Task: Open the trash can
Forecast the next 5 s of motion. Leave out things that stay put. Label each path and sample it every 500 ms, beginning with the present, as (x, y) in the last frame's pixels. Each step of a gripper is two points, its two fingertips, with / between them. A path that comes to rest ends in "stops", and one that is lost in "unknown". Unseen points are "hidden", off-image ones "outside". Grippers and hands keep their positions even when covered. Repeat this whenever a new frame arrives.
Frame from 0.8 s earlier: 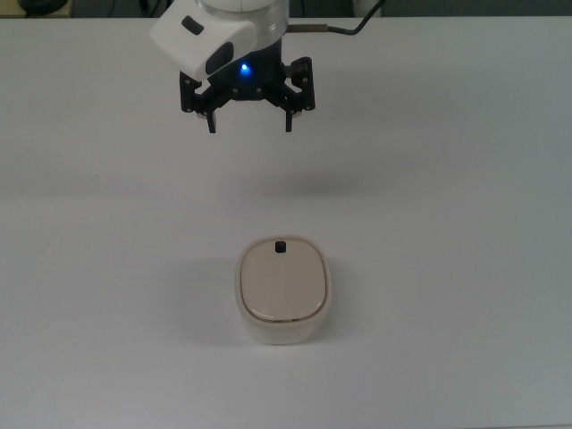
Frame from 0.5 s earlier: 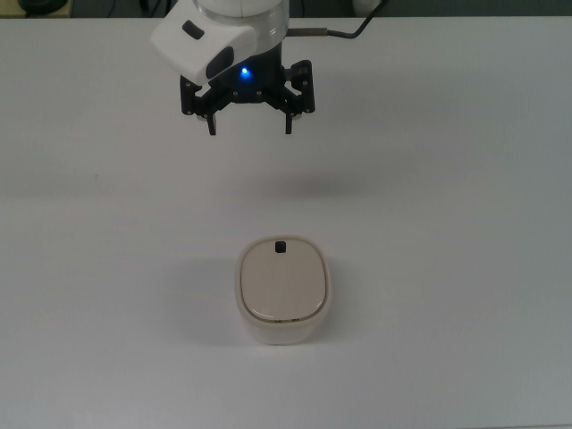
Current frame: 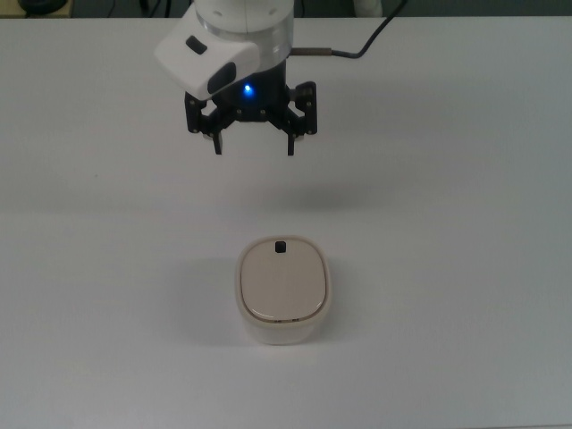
cream trash can lid: (283, 280) (283, 280) (283, 280) (283, 280) (283, 279) (286, 293) (287, 299) stops
gripper: (222, 150)/(289, 151) (258, 194)/(286, 195) (279, 232)/(279, 232) (277, 249)/(278, 249) (278, 250)/(279, 250) (265, 200)/(276, 202) (238, 156)/(287, 164) (220, 140)/(286, 150) (212, 133)/(280, 144) stops

